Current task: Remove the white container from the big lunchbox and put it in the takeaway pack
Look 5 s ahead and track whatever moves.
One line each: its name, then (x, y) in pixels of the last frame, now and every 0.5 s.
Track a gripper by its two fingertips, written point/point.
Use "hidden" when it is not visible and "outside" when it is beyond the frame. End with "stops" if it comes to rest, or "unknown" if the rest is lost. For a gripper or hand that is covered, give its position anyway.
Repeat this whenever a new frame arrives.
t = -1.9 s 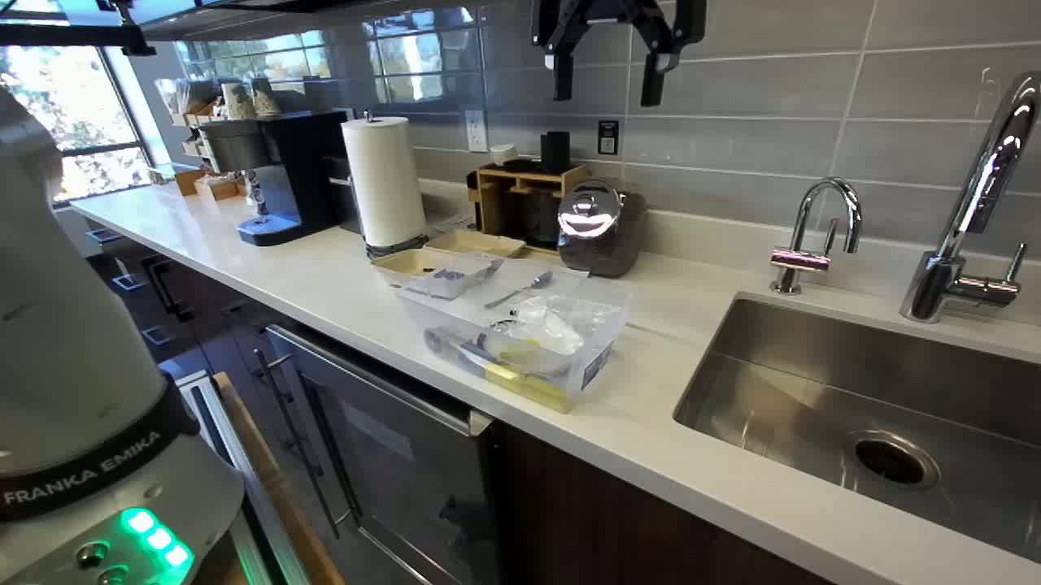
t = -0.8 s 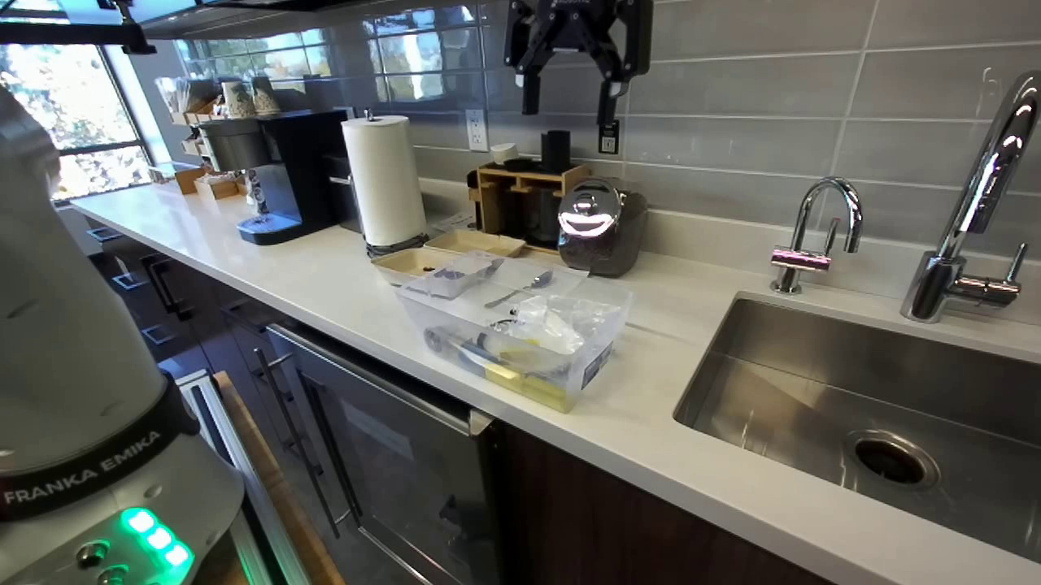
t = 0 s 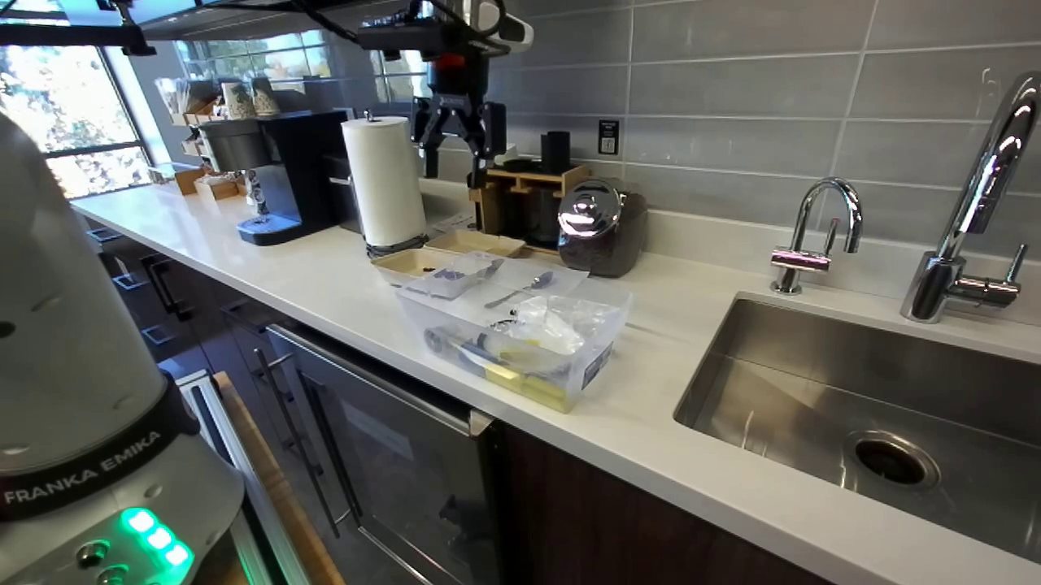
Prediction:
gripper: (479, 188)/(434, 179) (478, 199)/(435, 190) (489, 209)/(449, 198) (478, 255)/(441, 242) (467, 289)/(437, 275) (447, 310)/(427, 298) (451, 316)/(429, 302) (451, 314)/(432, 300) (454, 314)/(440, 301) (455, 323)/(442, 308) (448, 327)/(436, 311)

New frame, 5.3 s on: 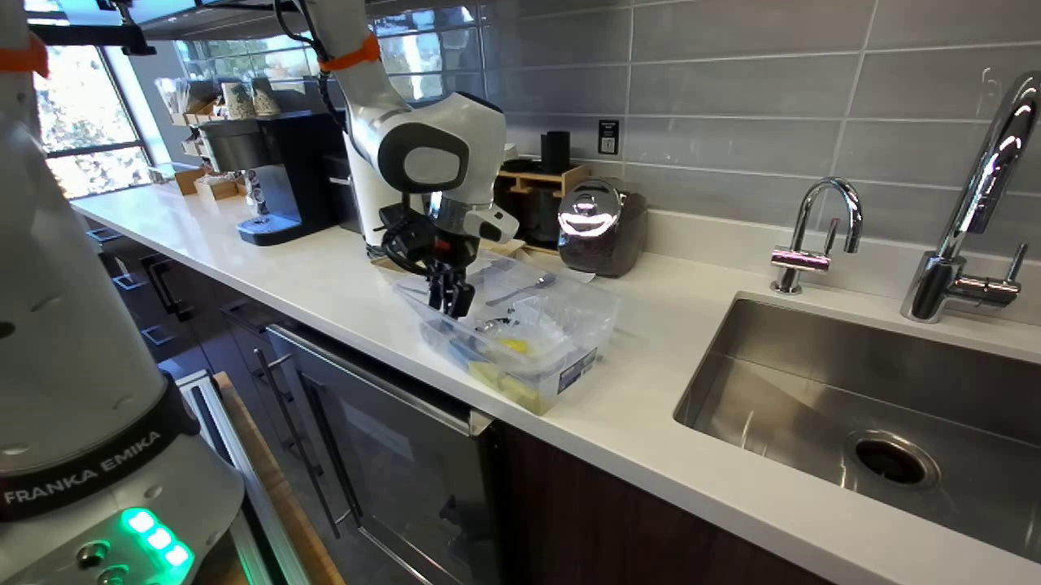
small white container: (438, 332) (439, 331) (441, 330) (446, 312) (452, 295) (449, 245) (413, 192) (380, 186) (384, 222) (396, 250) (398, 265)
gripper: (447, 329)/(434, 310) (442, 326)/(434, 312) (441, 337)/(432, 320) (439, 341)/(432, 326) (453, 321)/(445, 307) (461, 259)/(451, 246) (428, 192)/(412, 181) (387, 194)/(369, 184) (393, 229)/(376, 221) (408, 258)/(393, 251) (409, 269)/(391, 262)

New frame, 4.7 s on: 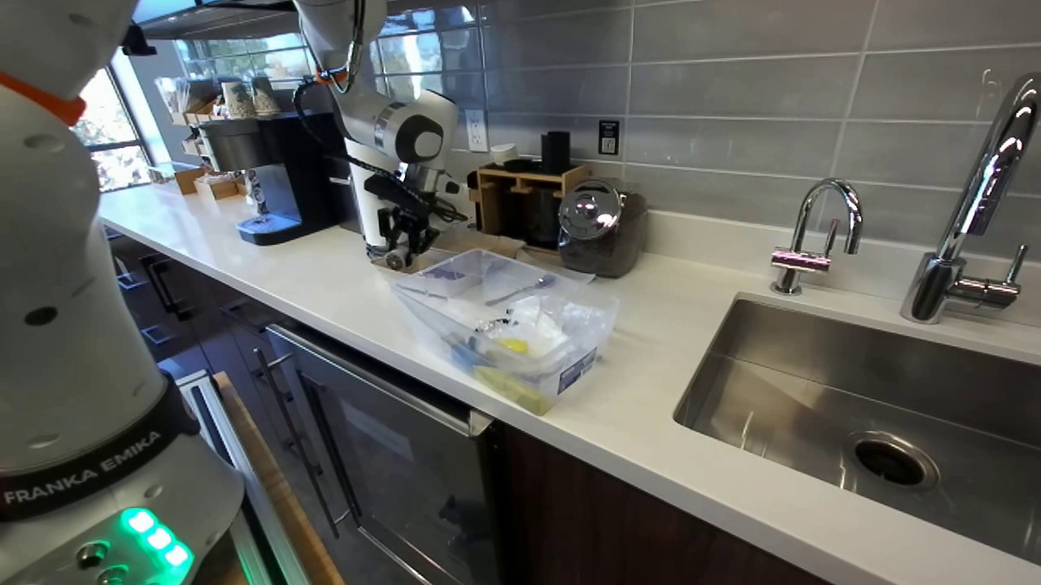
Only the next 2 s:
gripper: (409, 264)/(393, 257) (414, 264)/(390, 255) (427, 234)/(391, 221) (453, 235)/(411, 223) (455, 196)/(406, 185)

